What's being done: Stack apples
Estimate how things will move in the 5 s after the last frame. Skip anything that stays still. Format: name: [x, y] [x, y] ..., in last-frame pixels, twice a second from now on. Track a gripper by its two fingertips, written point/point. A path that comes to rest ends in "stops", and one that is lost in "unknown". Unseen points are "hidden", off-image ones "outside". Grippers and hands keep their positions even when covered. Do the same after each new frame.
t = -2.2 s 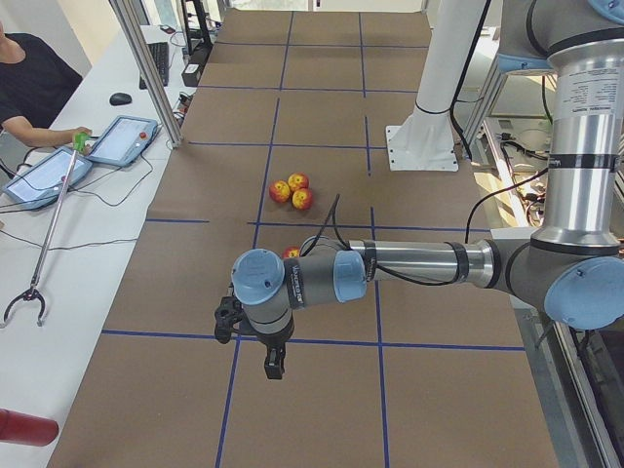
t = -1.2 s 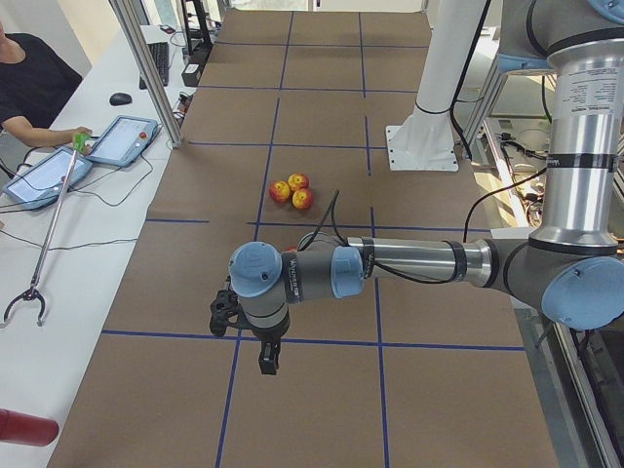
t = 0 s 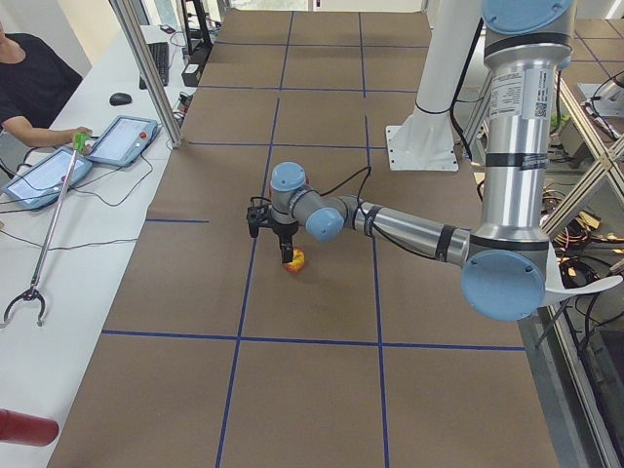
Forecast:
red-yellow apple: [293, 259] [293, 259] [293, 259] [293, 259] [293, 257] [293, 240] [293, 222] [294, 203] [294, 185] stops
robot's left gripper: [286, 260]/[283, 237] [289, 261]/[285, 239] [291, 267]/[287, 245] [295, 270]/[291, 249] [296, 270]/[292, 252] [295, 232]/[293, 215] [292, 191]/[289, 175] stops

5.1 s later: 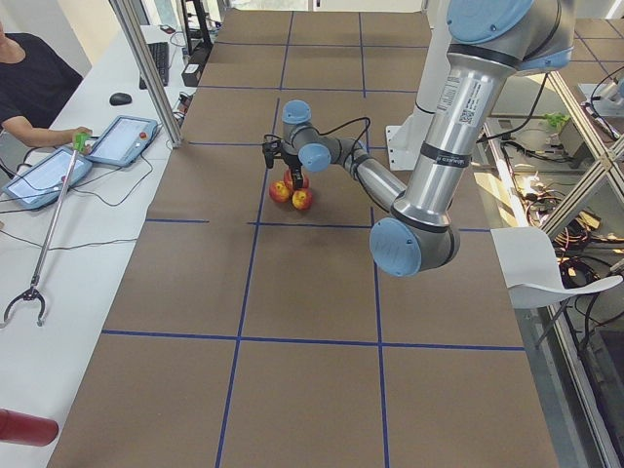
robot's left gripper: [296, 189]/[292, 173] [296, 190]/[292, 171] [287, 183]/[283, 162] [270, 206]/[274, 183] [258, 287]/[273, 260] [259, 369]/[276, 334] [268, 381]/[283, 344] [283, 390]/[296, 352] [282, 383]/[295, 345] [288, 382]/[298, 343] [290, 378]/[296, 339]

